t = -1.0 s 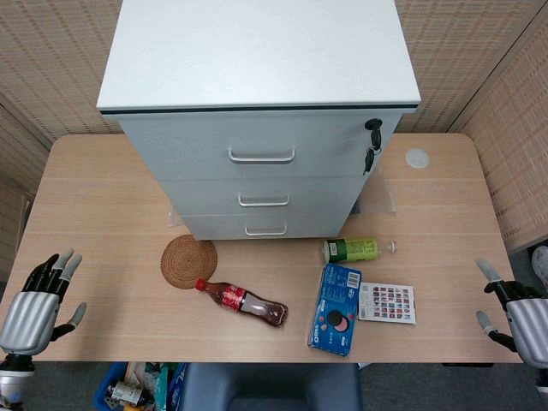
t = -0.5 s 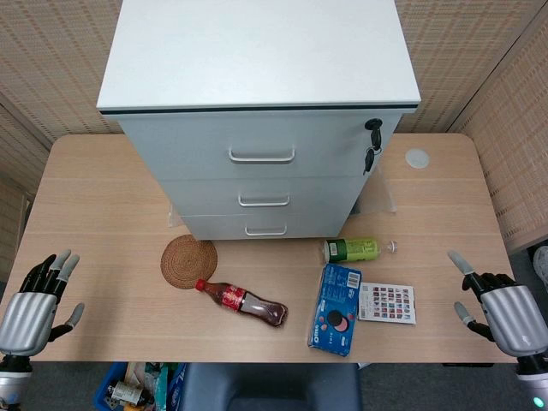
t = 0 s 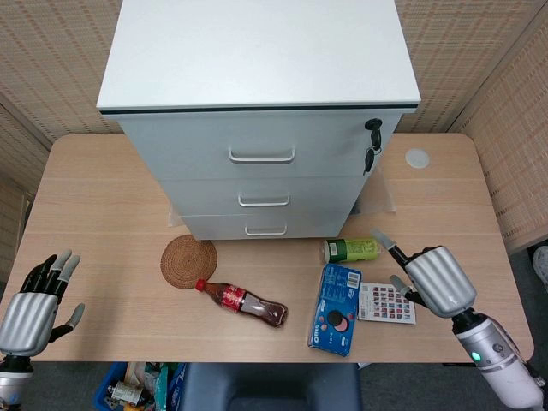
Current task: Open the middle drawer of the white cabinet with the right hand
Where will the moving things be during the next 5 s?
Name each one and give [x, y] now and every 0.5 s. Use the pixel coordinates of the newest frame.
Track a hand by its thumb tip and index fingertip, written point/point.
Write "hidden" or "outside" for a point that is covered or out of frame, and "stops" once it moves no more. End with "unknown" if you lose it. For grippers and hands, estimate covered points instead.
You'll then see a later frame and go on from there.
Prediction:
white middle drawer: [264, 196] [264, 196] [264, 196] [264, 197] [264, 202] [264, 211] [264, 218] [264, 223] stops
right robot hand: [393, 277]/[374, 231] [341, 249]/[312, 207] [316, 240]/[286, 197] [309, 239]/[281, 200] [311, 249]/[280, 211] [310, 265]/[278, 231] [308, 281]/[276, 249] [305, 293]/[271, 261] [305, 298]/[266, 266] [314, 297]/[273, 262] [351, 296]/[315, 257]

